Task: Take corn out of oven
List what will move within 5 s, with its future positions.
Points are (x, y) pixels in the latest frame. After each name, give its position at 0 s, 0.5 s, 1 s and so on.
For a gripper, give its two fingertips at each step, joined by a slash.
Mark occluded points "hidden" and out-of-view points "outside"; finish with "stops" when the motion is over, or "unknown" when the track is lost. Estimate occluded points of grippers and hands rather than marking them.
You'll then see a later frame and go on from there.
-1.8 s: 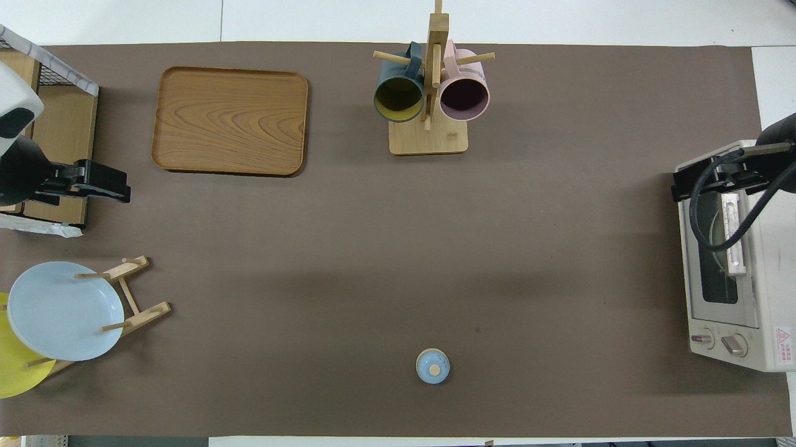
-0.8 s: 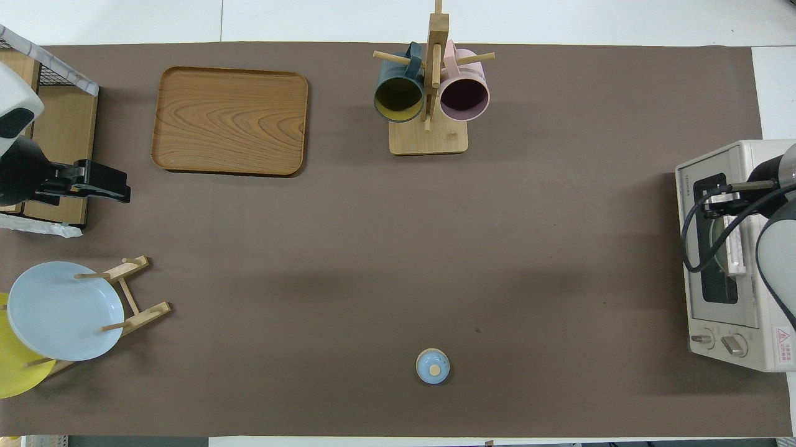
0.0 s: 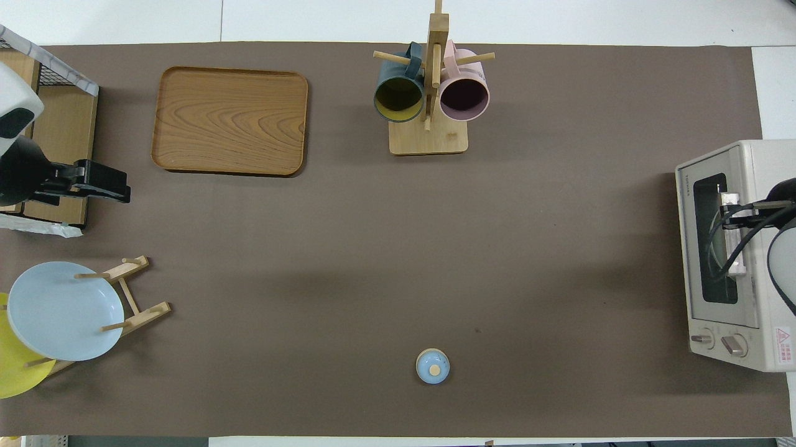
toaster oven door: (715, 236) (715, 236) (715, 236) (712, 236) (695, 237) (670, 238) (655, 240) (651, 242) stops
robot's right gripper: (729, 221)/(728, 221) (735, 225)/(735, 225) (734, 228)/(734, 228) (731, 228)/(730, 228) (695, 228)/(695, 228) (645, 228)/(645, 228) (610, 227)/(610, 227) (596, 229)/(596, 229) (593, 226)/(593, 226) (594, 214)/(592, 214) (664, 228)/(639, 229)

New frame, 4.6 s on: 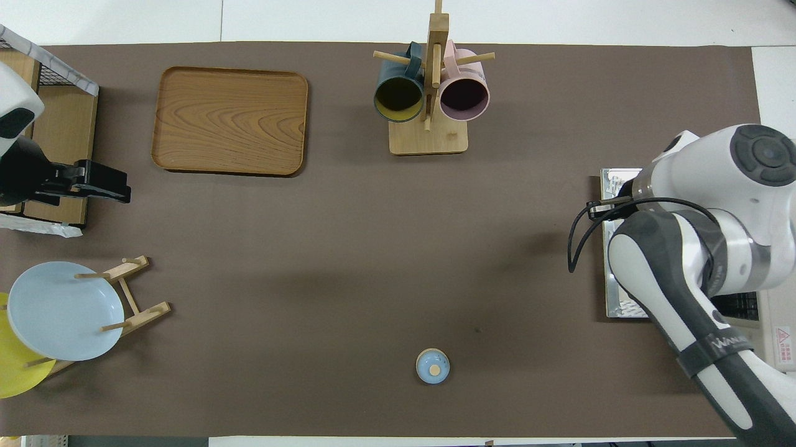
pale green plate: hidden (718, 241) (710, 239) (691, 230) (595, 226) (485, 239) (441, 247) stops
yellow corn cob: hidden hidden (694, 238) (680, 231) hidden (461, 248) (457, 247) (448, 246) stops
robot's left gripper: (122, 193)/(55, 196) (122, 193)/(55, 196) (121, 193)/(54, 196) (121, 193)/(54, 196) (121, 193)/(54, 196) (121, 193)/(54, 196) (121, 192)/(54, 196) (113, 188)/(46, 193) (167, 200)/(104, 202) (320, 226)/(263, 231) (437, 239)/(389, 247)
robot's right gripper: (607, 214)/(597, 215) (665, 232)/(641, 233) (669, 241)/(648, 243) (662, 245)/(659, 245) (554, 231)/(552, 231) (431, 240)/(430, 240) (400, 243)/(397, 242) (425, 222)/(409, 219) (520, 217)/(519, 217) (574, 227)/(574, 227) (600, 230)/(599, 230)

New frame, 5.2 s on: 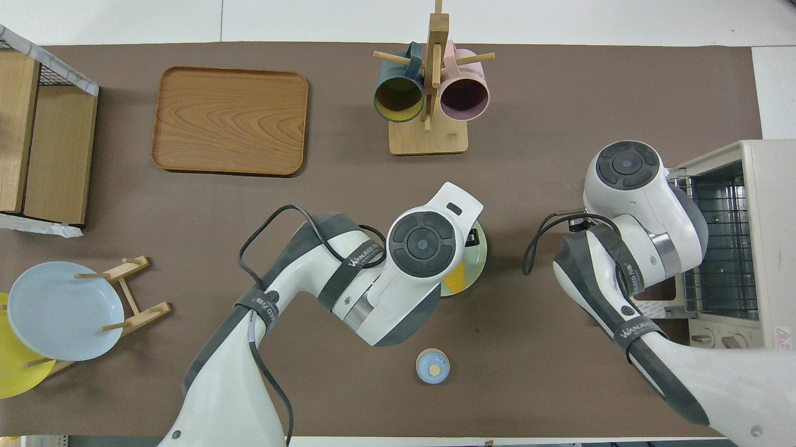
toaster oven door: (645, 243) hidden (715, 236) stops
yellow corn cob: (445, 248) (445, 248) (445, 248) (444, 248) (426, 234) (350, 202) (225, 152) (219, 118) (226, 108) stops
robot's left gripper: (458, 236)/(411, 244) (459, 231)/(415, 239) (459, 235)/(416, 242) (459, 238)/(423, 242) (447, 235)/(422, 239) (363, 189)/(334, 194) (231, 138)/(202, 143) (231, 103)/(206, 108) (235, 98)/(211, 103) (239, 95)/(202, 102) (203, 90)/(155, 100)
robot's right gripper: (604, 230)/(604, 230) (675, 224)/(675, 224) (733, 225)/(733, 225) (739, 226)/(735, 227) (746, 212)/(691, 220) (743, 203)/(680, 214) (739, 198)/(676, 210) stops

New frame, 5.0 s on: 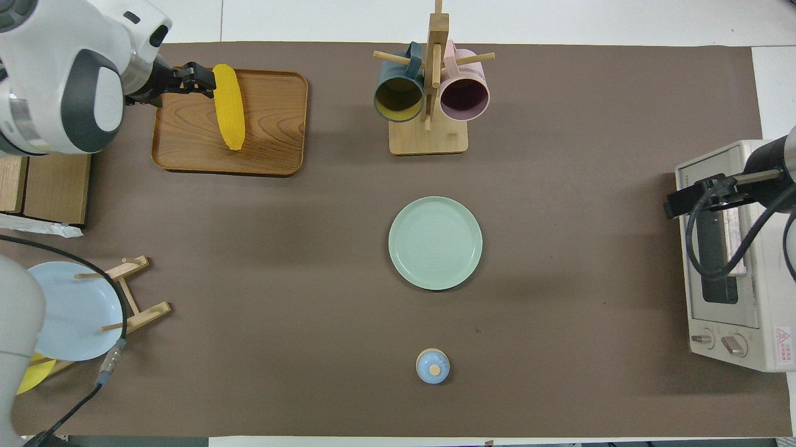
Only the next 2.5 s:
robot's left gripper: (204, 90)/(156, 100) (133, 123)/(70, 136) (95, 195)/(25, 209) (100, 207)/(30, 219) (102, 202)/(32, 209) (105, 203)/(35, 210)

